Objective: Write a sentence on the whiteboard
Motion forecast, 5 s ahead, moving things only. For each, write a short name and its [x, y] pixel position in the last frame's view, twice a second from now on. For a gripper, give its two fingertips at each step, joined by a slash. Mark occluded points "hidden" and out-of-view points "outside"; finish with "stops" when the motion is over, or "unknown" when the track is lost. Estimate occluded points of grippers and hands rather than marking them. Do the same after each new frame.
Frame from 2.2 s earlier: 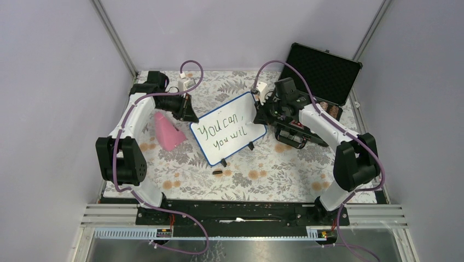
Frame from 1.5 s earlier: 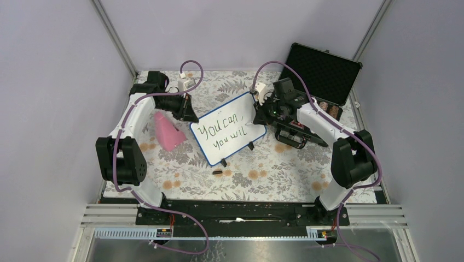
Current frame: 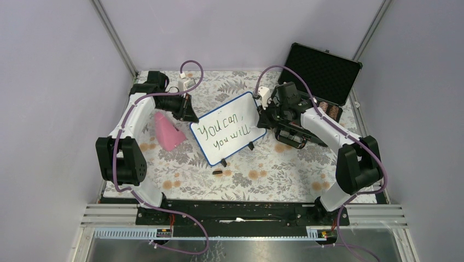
robot's left gripper: [199, 120]/[199, 121] [199, 120]/[199, 121] [199, 120]/[199, 121] [199, 120]/[199, 121] [199, 120]/[199, 120] [199, 120]/[199, 120] [199, 120]/[199, 120] [199, 120]/[199, 120] [198, 120]/[199, 121] [182, 98]/[188, 102] [191, 135]/[194, 143]

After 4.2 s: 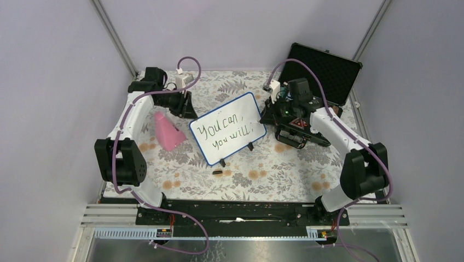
white marker pen: [265, 119] [267, 125] [272, 130] [277, 131] [277, 131] [278, 131] [278, 130] [278, 130] [276, 131] [269, 136] [259, 146]
black marker cap: [218, 172] [218, 172] [218, 172] hidden hidden hidden hidden hidden hidden hidden [227, 156]
robot's left gripper: [193, 115]/[197, 117] [177, 102]/[183, 108] [202, 158]/[204, 166] [213, 171]/[213, 179] [217, 169]/[217, 176] [217, 172]/[217, 178] [218, 174]/[218, 177] [219, 173]/[219, 176] [222, 170]/[222, 171] [225, 155]/[225, 156] [227, 157]/[227, 158]
robot's right gripper: [260, 121]/[261, 121] [261, 123]/[262, 123] [266, 136]/[266, 136] [272, 131]/[273, 131] [274, 130]/[275, 130] [274, 130]/[275, 130] [274, 130]/[275, 130] [274, 130]/[275, 130] [274, 130]/[275, 130] [266, 135]/[266, 134] [257, 146]/[257, 146]

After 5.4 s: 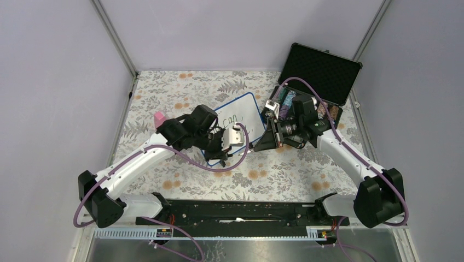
white marker pen: [254, 150] [251, 150] [249, 150] [247, 150] [244, 149] [244, 146] [246, 133] [247, 122] [244, 118] [243, 120] [242, 123]
black marker cap: [228, 156] [230, 155] [232, 154] [233, 155] hidden hidden hidden [237, 123] [233, 120] [233, 122] [232, 124]
robot's left gripper: [228, 157]/[228, 158] [230, 156]/[230, 158] [231, 156]/[231, 157] [232, 157]/[232, 158] [236, 154]/[237, 155] [237, 155]/[237, 156] [235, 145]/[236, 152] [220, 116]/[223, 122] [227, 120]/[228, 123] [230, 122]/[230, 123] [231, 125]/[231, 126]
robot's right gripper: [254, 149]/[254, 149] [252, 149]/[252, 149] [251, 149]/[251, 148] [251, 148]/[251, 148] [250, 147]/[250, 147] [246, 149]/[247, 149] [245, 145]/[246, 145] [249, 119]/[249, 119] [247, 118]/[246, 118] [245, 119]/[245, 119] [244, 122]/[243, 122]

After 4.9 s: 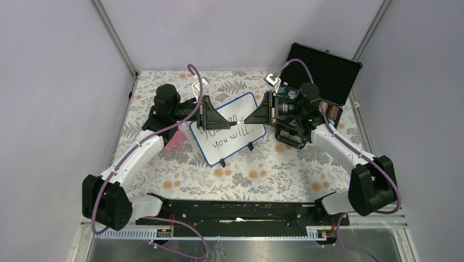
white marker pen: [242, 122] [242, 125] [241, 129] [240, 134] [240, 138] [240, 141] [240, 141] hidden hidden [145, 144] [148, 147]
black marker cap: [232, 124] [231, 126] [231, 131] [230, 136] [230, 139] hidden hidden hidden [136, 145] [142, 155] [145, 158]
robot's left gripper: [231, 125]/[231, 126] [231, 128]/[231, 129] [231, 131]/[231, 132] [219, 102]/[222, 110] [233, 142]/[235, 152] [233, 146]/[233, 147] [217, 138]/[218, 139] [151, 105]/[153, 105] [139, 140]/[140, 139] [144, 154]/[146, 154] [145, 156]/[149, 155]
robot's right gripper: [244, 121]/[244, 121] [242, 124]/[242, 124] [240, 127]/[240, 127] [242, 130]/[242, 130] [240, 140]/[240, 140] [240, 141]/[240, 141] [249, 125]/[249, 125] [253, 121]/[254, 121] stops

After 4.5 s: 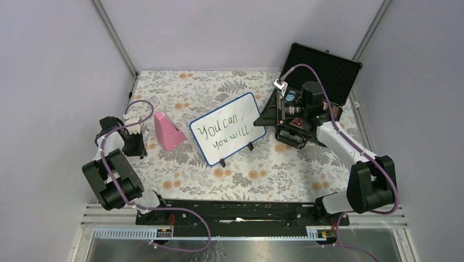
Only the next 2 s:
robot's left gripper: [145, 154]/[146, 154] [145, 156]/[149, 155] [134, 148]/[150, 148] [116, 96]/[139, 101] [158, 83]/[178, 89]
robot's right gripper: [253, 123]/[254, 124] [253, 123]/[254, 124] [254, 123]/[255, 124] [275, 94]/[279, 92] [297, 88]/[309, 88]

